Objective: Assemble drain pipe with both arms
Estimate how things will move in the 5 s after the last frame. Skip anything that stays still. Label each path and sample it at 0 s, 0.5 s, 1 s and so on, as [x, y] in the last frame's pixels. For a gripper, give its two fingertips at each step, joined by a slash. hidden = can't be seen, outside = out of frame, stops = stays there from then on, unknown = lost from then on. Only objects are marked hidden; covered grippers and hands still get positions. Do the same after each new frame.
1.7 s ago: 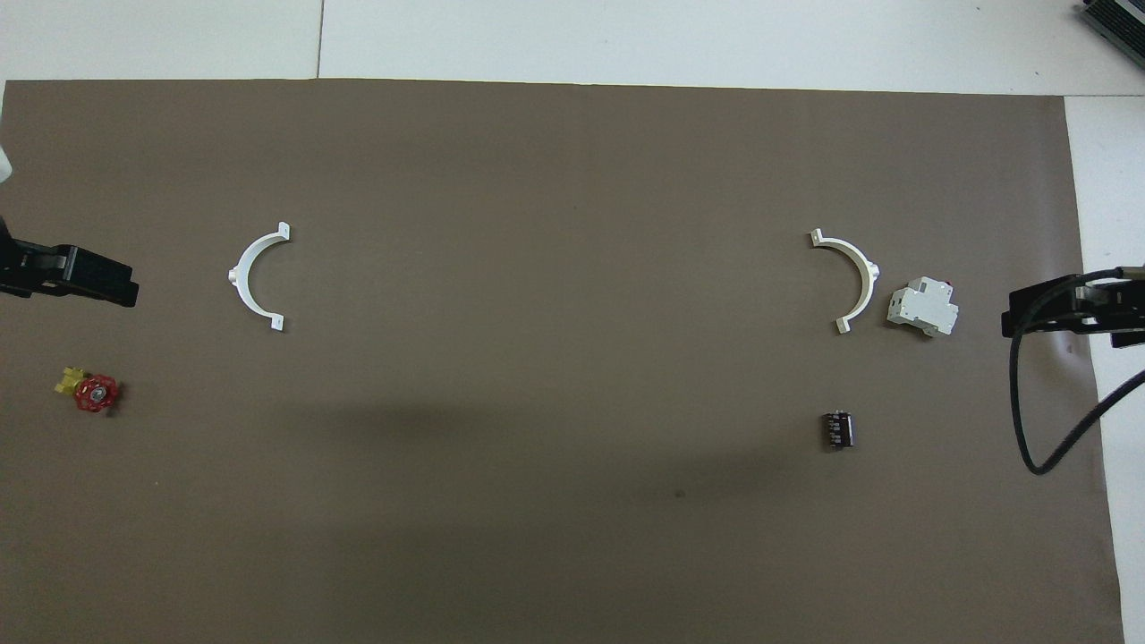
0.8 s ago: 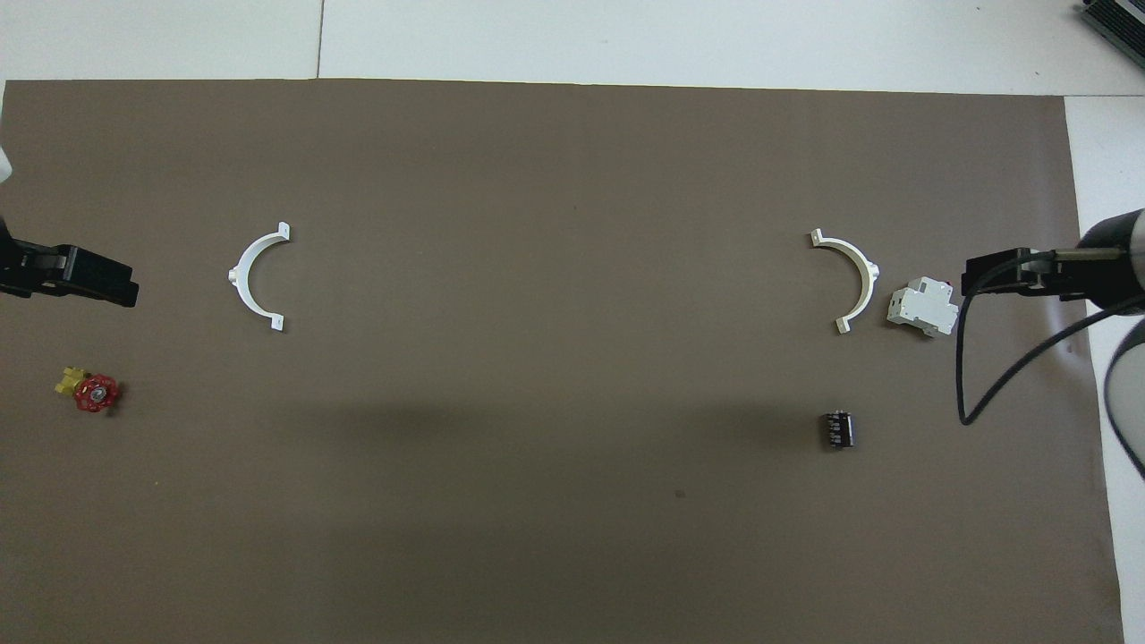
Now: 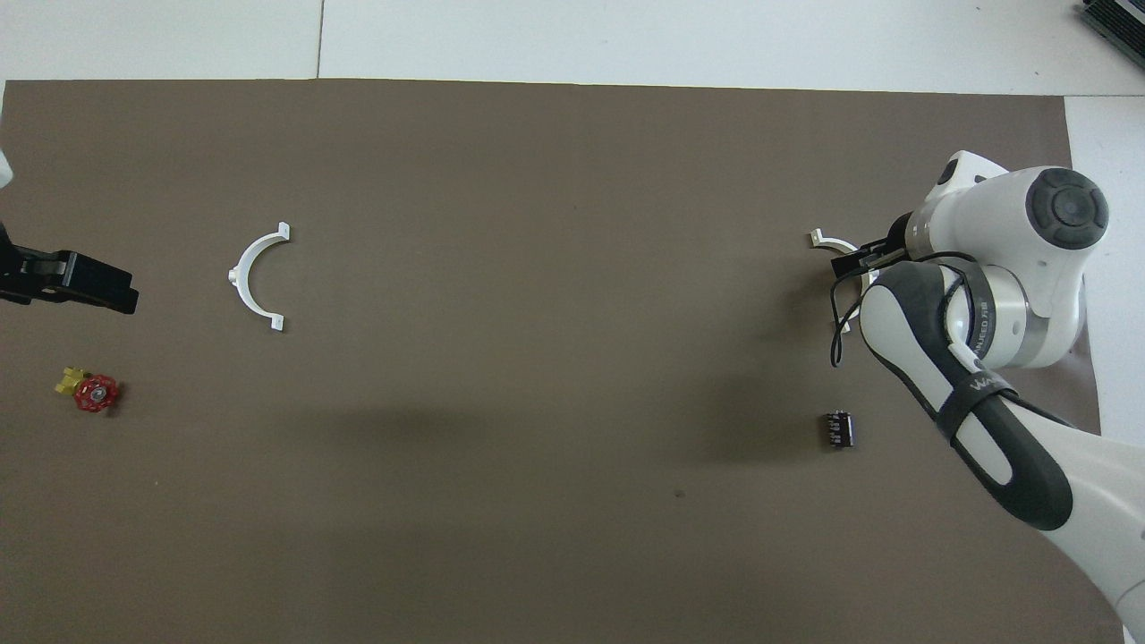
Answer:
white half-ring pipe clamp: [846, 281] [830, 279] [814, 277] [798, 276] [631, 299] [583, 327] [571, 334] [563, 342] stops
white half-ring pipe clamp: [259, 276] [259, 276] [259, 276] [259, 276] [259, 276] [259, 276] [259, 276] [259, 276] [270, 273] [283, 269] [324, 277]
robot's left gripper: [120, 300]/[21, 293] [115, 298]/[15, 291] [130, 294]/[32, 287] [127, 294]/[30, 287] [167, 290]/[79, 284] [225, 267]/[151, 263] [250, 260]/[186, 259] [255, 273]/[203, 272] [252, 278]/[214, 277] [242, 268]/[228, 267] [325, 267]/[311, 268]
robot's right gripper: [906, 251]/[849, 273] [889, 267]/[851, 286] [874, 272]/[863, 277] [807, 261]/[795, 266] [638, 311]/[624, 310] [616, 327]/[603, 328] [593, 336]/[580, 337] [593, 341]/[577, 342] [619, 321]/[556, 325] [782, 263]/[708, 256] [966, 279]/[881, 268]

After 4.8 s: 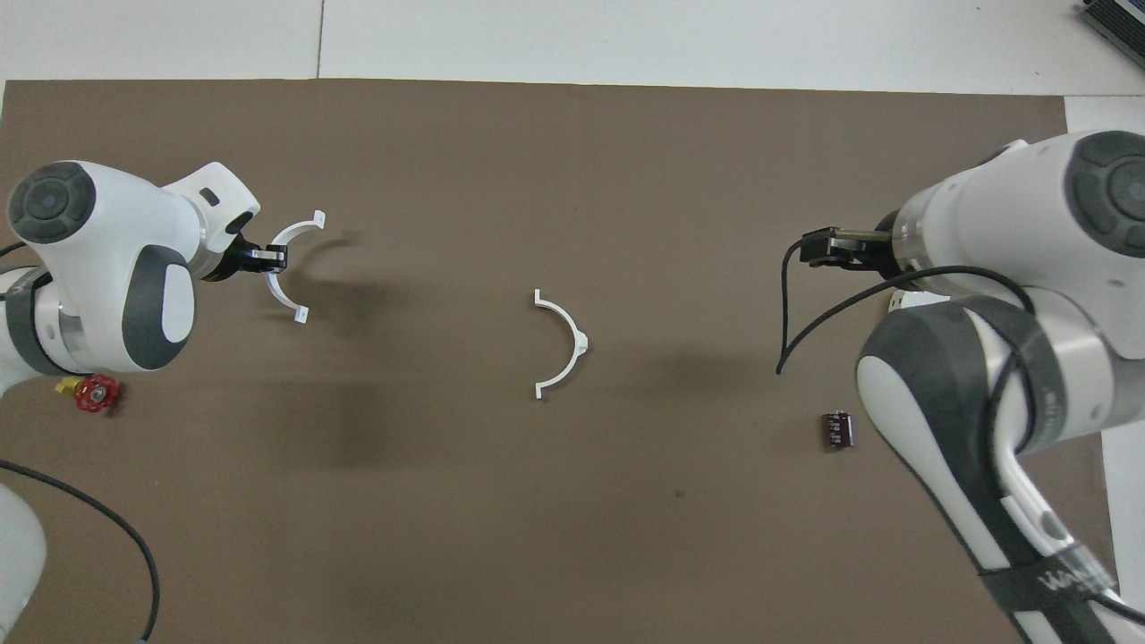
white half-ring pipe clamp: [292, 267] [392, 298] [493, 330] [503, 340] [508, 342] stops
robot's left gripper: [282, 263]/[268, 262] [404, 289]/[390, 290] [477, 331]/[464, 333] [486, 342]/[473, 345] [491, 343]/[477, 345] [494, 344]/[480, 346] [497, 340]/[483, 342] [504, 338]/[477, 342] [507, 328]/[455, 333] [364, 298]/[291, 298] [227, 291]/[151, 291]
robot's right gripper: [910, 272]/[829, 261] [1050, 288]/[954, 276] [1096, 314]/[993, 299] stops

